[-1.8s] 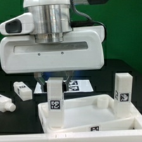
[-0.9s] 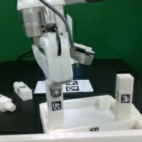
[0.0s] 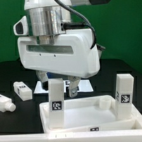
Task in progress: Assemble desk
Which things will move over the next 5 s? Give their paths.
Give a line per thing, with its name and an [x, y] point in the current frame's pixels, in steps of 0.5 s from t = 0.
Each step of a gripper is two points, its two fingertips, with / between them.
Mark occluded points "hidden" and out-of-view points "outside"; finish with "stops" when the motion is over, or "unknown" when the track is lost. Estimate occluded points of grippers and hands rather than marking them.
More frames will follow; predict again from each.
white square desk leg: [56, 104] [55, 103] [54, 103] [54, 104] [57, 104] [57, 104] [57, 104] [57, 104] [55, 105] [55, 105] [54, 105]
white square desk leg: [124, 97] [124, 97] [124, 97] [124, 97] [124, 97] [124, 97] [124, 97] [124, 97] [124, 97] [127, 101] [128, 103]
white desk top: [87, 116] [87, 116] [87, 116] [87, 116] [87, 116] [87, 116] [87, 116] [87, 116] [87, 116] [89, 119] [90, 120]
gripper: [48, 90]/[69, 95] [37, 92]/[68, 90] [45, 91]/[59, 91] [48, 90]/[54, 93] [54, 89]/[55, 93] [51, 86]/[68, 91] [43, 90]/[71, 90] [45, 91]/[69, 91] [51, 90]/[59, 93] [56, 90]/[56, 94] [59, 90]/[56, 94]

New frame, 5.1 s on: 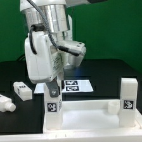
gripper: [59, 90]/[56, 94] [48, 88]/[62, 95] [40, 91]/[66, 94] [48, 92]/[58, 94] [58, 91]/[59, 95] [58, 91]/[54, 96] [57, 90]/[50, 96] [70, 73]/[61, 81] [78, 71]/[75, 79] [86, 72]/[88, 80] [81, 84]/[82, 92]

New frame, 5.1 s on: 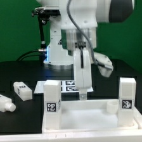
white square desk leg: [52, 105] [52, 105] [51, 104] [52, 103] [55, 101] [66, 103] [89, 100] [112, 95] [118, 87] [114, 84] [107, 84]
white square desk leg: [127, 102] [127, 102] [125, 102] [124, 100] [123, 93] [119, 87] [112, 81] [101, 77] [82, 75] [66, 73] [54, 73]
white desk top: [89, 119] [89, 119] [88, 119] [87, 117] [85, 111] [79, 109] [79, 108] [86, 107] [83, 103] [78, 102] [77, 103]
gripper: [82, 88]/[83, 97] [84, 99]/[86, 110] [86, 102]/[87, 107] [87, 104]/[87, 105] [78, 93]/[79, 94] [71, 94]/[72, 95] [60, 95]/[62, 96] [59, 100]/[61, 100] [55, 99]/[57, 99] [51, 100]/[53, 99] [70, 106]/[70, 105]

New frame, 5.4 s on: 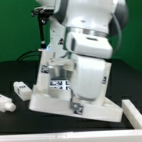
white square desk leg: [102, 84] [115, 86] [112, 87] [111, 88] [115, 88] [116, 90] stops
white square desk leg: [45, 73] [55, 83] [54, 87] [51, 88] [55, 90] [55, 91] stops
white desk top: [75, 104] [89, 113] [89, 114] [86, 116] [90, 117] [91, 119] stops
gripper: [71, 108]/[71, 107] [91, 119]/[91, 118] [88, 121]/[88, 120] [79, 122]/[79, 121] [89, 128]/[89, 127] [88, 129]/[87, 127] [69, 106]/[75, 97] [53, 98]/[66, 90] [21, 69]/[38, 64] [7, 65]/[27, 60] outside/[16, 59]

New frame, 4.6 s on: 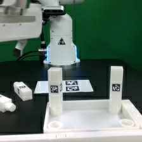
white square desk leg: [23, 91] [23, 91] [23, 91] [23, 91] [23, 91] [23, 91] [23, 91] [26, 90] [30, 91] [32, 91] [31, 91]
gripper: outside/[20, 58] outside/[16, 59] [7, 82]/[27, 76] [8, 83]/[27, 77] [13, 86]/[32, 79] [15, 94]/[33, 88] [16, 95]/[30, 91] [17, 93]/[26, 91] [24, 92]/[33, 92] [26, 93]/[34, 93] [14, 87]/[33, 88]

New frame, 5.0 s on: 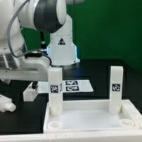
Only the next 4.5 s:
white square desk leg: [31, 91] [31, 91] [31, 91] [31, 91] [31, 92] [29, 90] [24, 82] [18, 70] [12, 61] [13, 60]
gripper: [14, 87]/[33, 88] [21, 86]/[41, 85] [21, 87]/[40, 87] [21, 87]/[41, 88] [20, 88]/[38, 89] [25, 88]/[33, 89] [18, 75]/[27, 76] [13, 70]/[23, 69] [8, 60]/[19, 59] [17, 49]/[30, 49]

